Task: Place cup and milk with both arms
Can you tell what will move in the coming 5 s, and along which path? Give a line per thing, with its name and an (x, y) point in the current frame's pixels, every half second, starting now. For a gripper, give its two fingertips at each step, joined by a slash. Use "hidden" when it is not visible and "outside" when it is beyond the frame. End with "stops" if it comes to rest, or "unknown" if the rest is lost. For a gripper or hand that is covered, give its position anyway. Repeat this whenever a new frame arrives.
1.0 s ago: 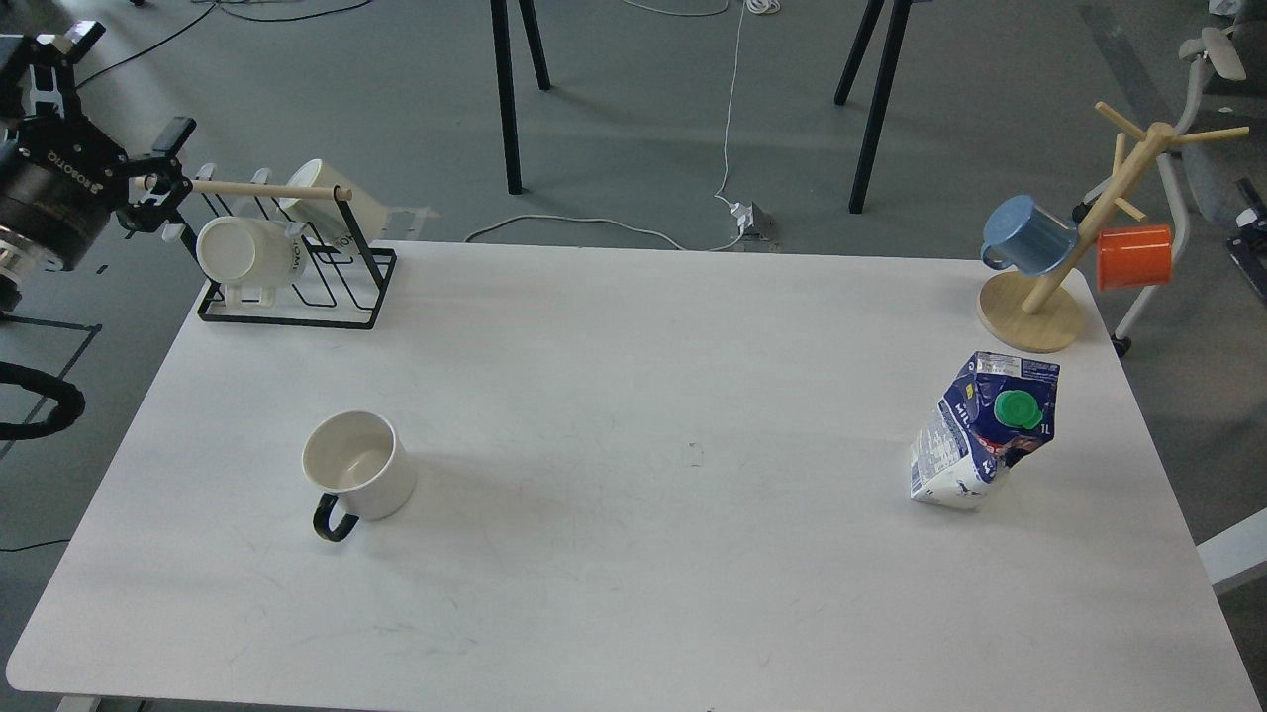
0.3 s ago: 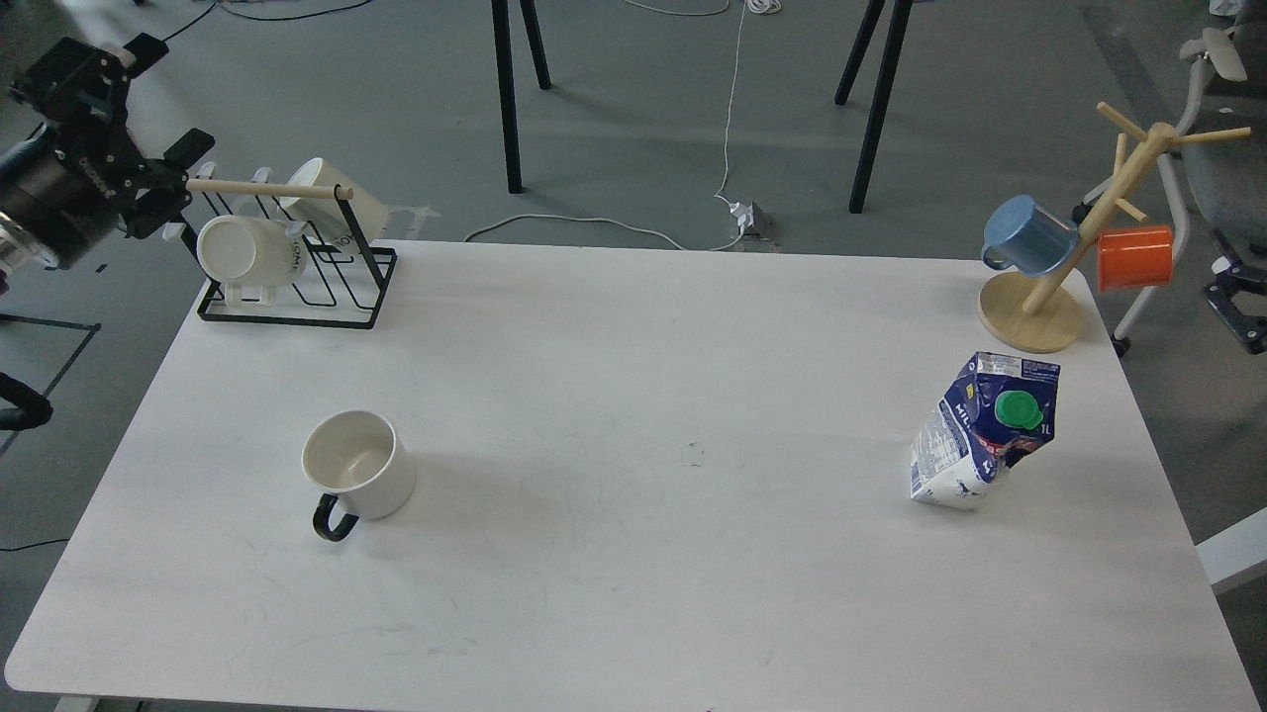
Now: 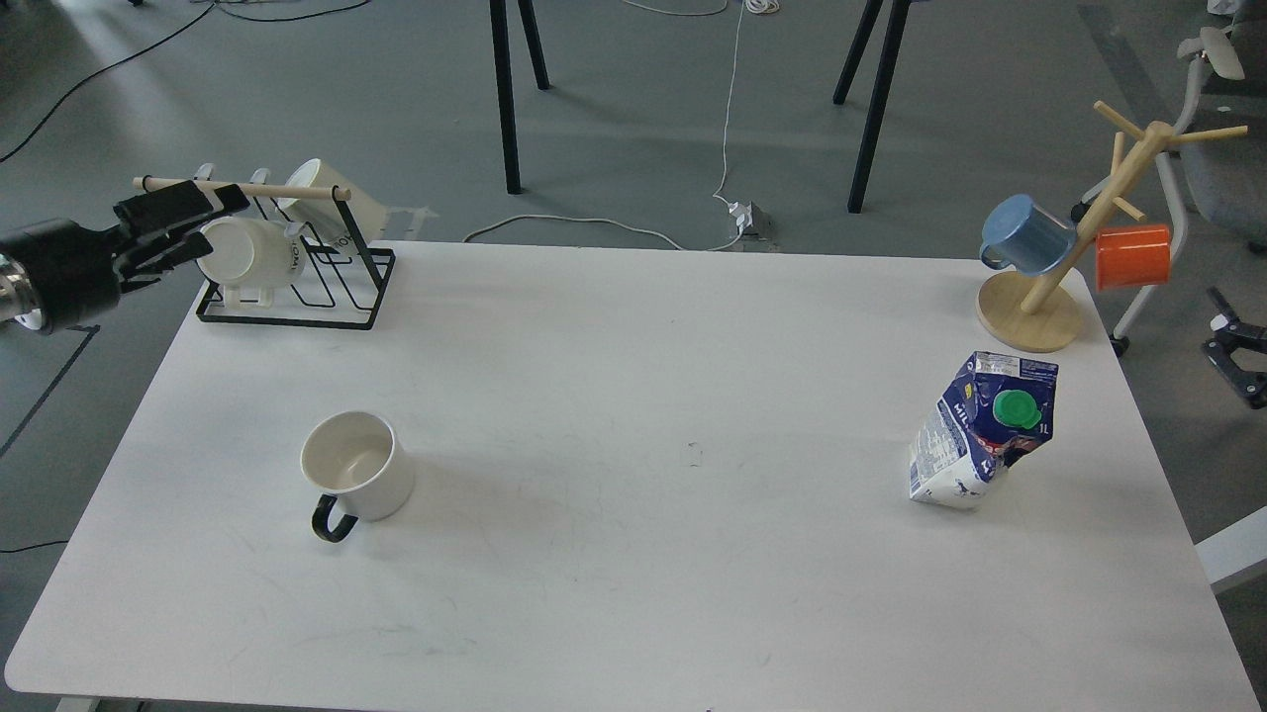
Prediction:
white cup with black handle: (358, 469) (358, 469) (358, 469) (376, 475) (394, 465) (508, 417) (598, 457) (596, 480) stops
robot's left gripper: (232, 226)/(196, 268) (330, 408)/(276, 417) (354, 444)/(305, 447) (364, 469)/(345, 469) (352, 453)/(352, 453) (490, 390)/(490, 390) (576, 446)/(575, 446) (560, 463)/(556, 462) (561, 466)/(552, 464) (566, 460)/(530, 458) (529, 338)/(507, 372)
robot's right gripper: outside/(1208, 304) outside/(1210, 337) outside/(1211, 345) outside/(1211, 355) outside/(1215, 368) outside/(1223, 371) outside/(1235, 382) outside/(1229, 384) outside/(1212, 393) outside/(1203, 397) outside/(1220, 459)

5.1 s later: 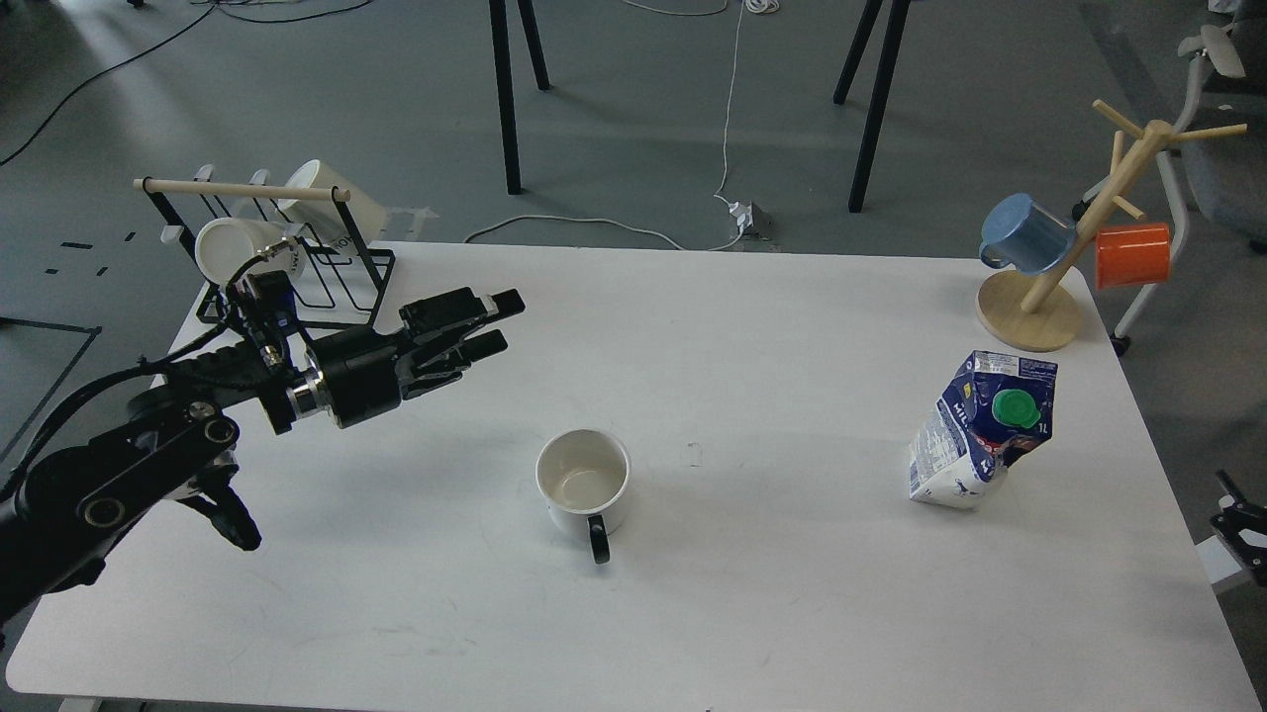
blue milk carton with green cap: (982, 429) (982, 429) (982, 429) (980, 428) (967, 423) (948, 420) (866, 425) (759, 450) (718, 461) stops
robot's left gripper: (492, 286)/(485, 332) (470, 282)/(473, 334) (467, 312)/(469, 365) (460, 328)/(461, 381) (460, 333)/(460, 386) (451, 339)/(450, 392) stops
robot's right gripper: outside/(1210, 506) (1014, 527)/(940, 566) (1016, 474)/(939, 509) (992, 456)/(919, 486) (971, 464)/(940, 476) (964, 460)/(935, 471) (877, 452)/(850, 467) (771, 476)/(745, 494) (734, 489)/(708, 509) (744, 491)/(709, 520) (775, 495)/(709, 551)

